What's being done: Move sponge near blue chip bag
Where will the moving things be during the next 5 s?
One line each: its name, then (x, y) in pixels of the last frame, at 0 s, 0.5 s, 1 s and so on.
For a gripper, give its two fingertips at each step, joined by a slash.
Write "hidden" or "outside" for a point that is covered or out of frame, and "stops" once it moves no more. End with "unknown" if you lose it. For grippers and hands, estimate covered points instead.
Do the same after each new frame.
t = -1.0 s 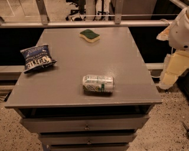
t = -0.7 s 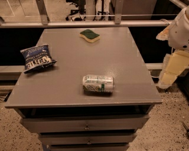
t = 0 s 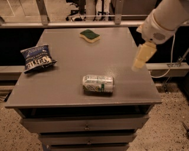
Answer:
green and yellow sponge: (90, 36) (90, 36) (90, 36) (90, 36) (90, 36) (90, 36) (90, 35) (91, 33) (92, 32) (97, 38) (101, 45)
robot gripper: (135, 70)/(137, 30) (122, 58)/(128, 21) (113, 56)/(122, 22) (102, 52)/(113, 22) (93, 46)/(105, 23) (86, 41)/(100, 23) (88, 40)/(97, 27) (90, 39)/(95, 30) (92, 38)/(97, 29) (99, 43)/(103, 34) (105, 50)/(109, 39)

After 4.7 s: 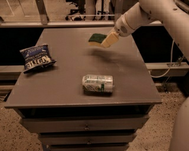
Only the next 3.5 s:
green and yellow sponge: (99, 40) (102, 47) (97, 48) (88, 49) (79, 51) (73, 53) (72, 55) (71, 56)
robot gripper: (102, 46)/(106, 36) (107, 53)/(110, 40) (103, 55)/(106, 41) (94, 55)/(96, 41) (84, 57)/(87, 44) (78, 59)/(82, 44) (79, 60)/(84, 39) (79, 61)/(86, 34)

